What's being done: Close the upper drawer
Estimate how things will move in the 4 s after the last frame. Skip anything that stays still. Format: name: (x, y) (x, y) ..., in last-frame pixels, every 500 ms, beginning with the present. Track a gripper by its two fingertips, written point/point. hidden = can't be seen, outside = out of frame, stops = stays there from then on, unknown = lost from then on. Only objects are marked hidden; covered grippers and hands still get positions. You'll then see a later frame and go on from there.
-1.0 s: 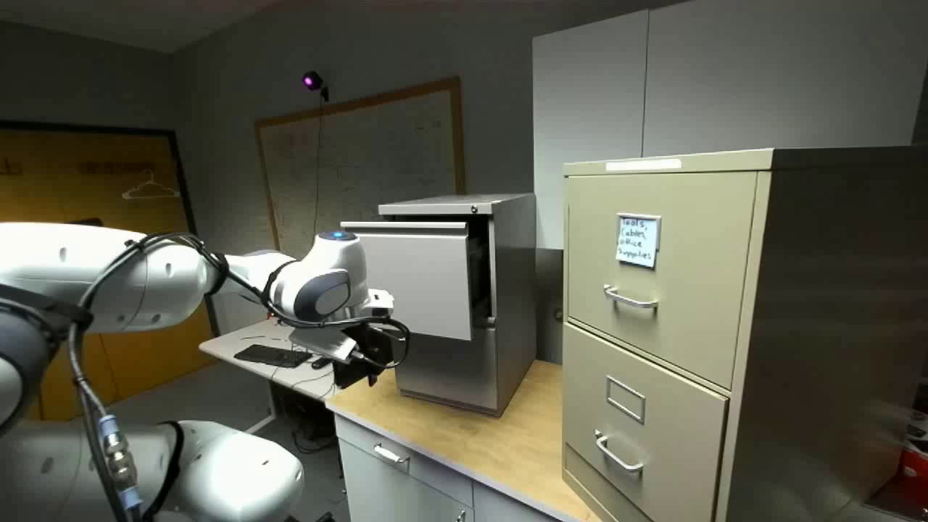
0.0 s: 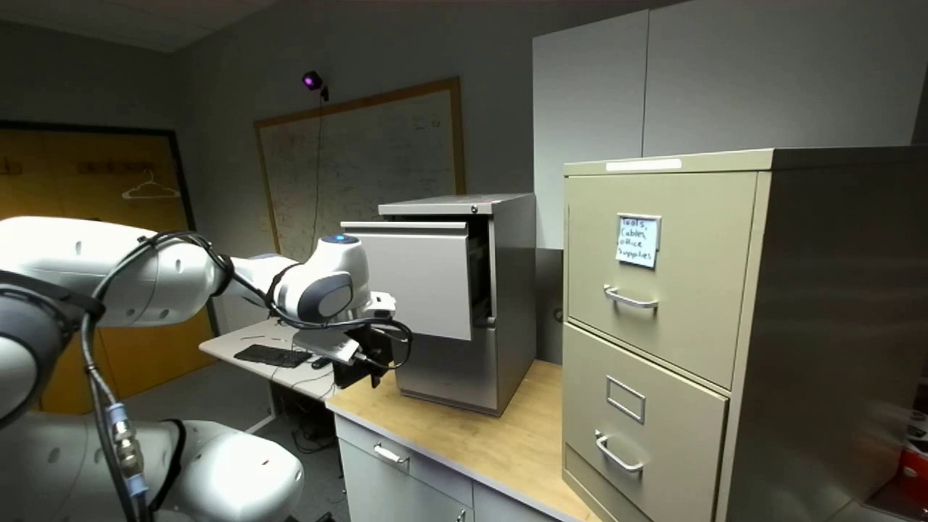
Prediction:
gray metal cabinet drawer: (415, 277) (415, 277) (415, 277) (415, 277) (415, 277) (415, 277) (419, 276) (427, 271) (433, 269)
gripper: (375, 385)/(345, 372) (393, 342)/(365, 336) (387, 300)/(374, 301) (362, 263)/(362, 263) (347, 242)/(347, 242) (357, 225)/(356, 225) (368, 225)/(368, 225) (380, 236)/(380, 237) (389, 237)/(389, 237)

